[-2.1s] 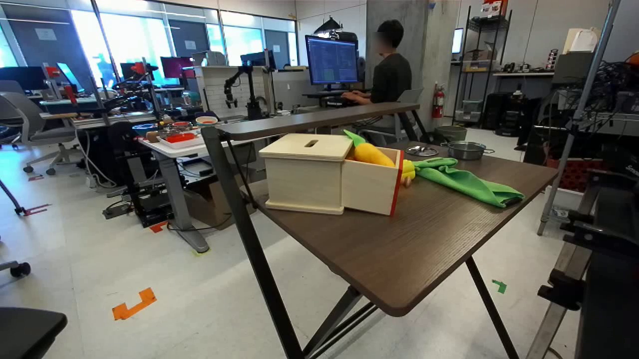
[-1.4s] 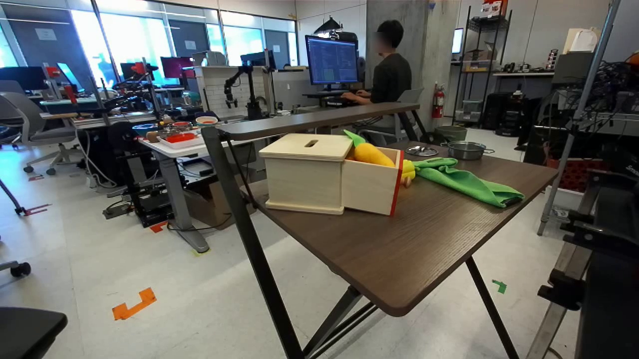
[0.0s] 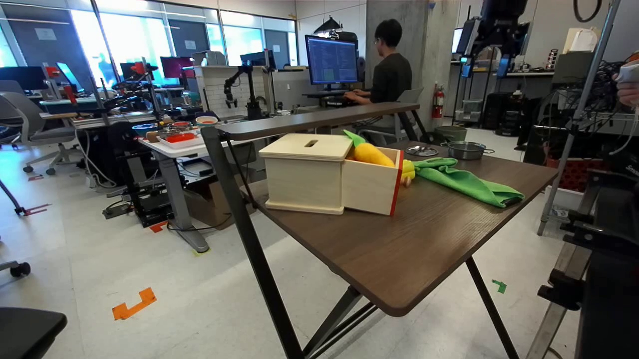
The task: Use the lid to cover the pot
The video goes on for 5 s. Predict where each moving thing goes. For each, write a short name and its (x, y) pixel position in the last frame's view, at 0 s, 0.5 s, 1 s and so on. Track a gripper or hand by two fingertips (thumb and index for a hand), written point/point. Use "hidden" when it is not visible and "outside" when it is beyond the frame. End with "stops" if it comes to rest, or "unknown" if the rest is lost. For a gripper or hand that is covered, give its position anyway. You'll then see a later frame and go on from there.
human hand holding controller: (627, 64)/(616, 78) (615, 95)/(592, 106) (609, 111)/(585, 119) (614, 126)/(587, 132) (605, 133)/(580, 130) (609, 132)/(582, 129) (615, 138)/(587, 135) (608, 140)/(582, 138) (608, 135)/(582, 133) (612, 127)/(586, 124) (616, 119)/(590, 116)
gripper: (500, 77)/(468, 78) (469, 93)/(440, 96) (447, 110)/(421, 114) (439, 125)/(414, 130) (434, 133)/(410, 138) (433, 138)/(409, 144) (434, 139)/(411, 144) (431, 148)/(420, 151) (438, 145)/(419, 150) (437, 147)/(432, 149) (439, 146)/(434, 147)

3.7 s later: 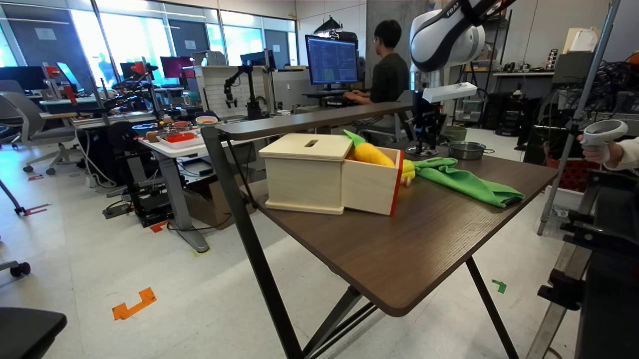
silver pot lid with black knob: (421, 152) (425, 150) (429, 148) (432, 146) (422, 136) (418, 132) (428, 130) (454, 134) (477, 139) stops
human hand holding controller: (605, 141)/(579, 139) (609, 132)/(583, 130) (613, 124)/(587, 122) (617, 116)/(591, 113) (625, 108)/(603, 105) (634, 101)/(617, 97) outside outside outside outside (637, 134)/(622, 139)
gripper: (433, 148)/(420, 151) (437, 147)/(423, 150) (438, 147)/(433, 148) (437, 142)/(433, 143) (426, 133)/(421, 134) (418, 132)/(413, 133) (431, 126)/(426, 128) (460, 132)/(455, 133) (485, 137)/(480, 139) stops

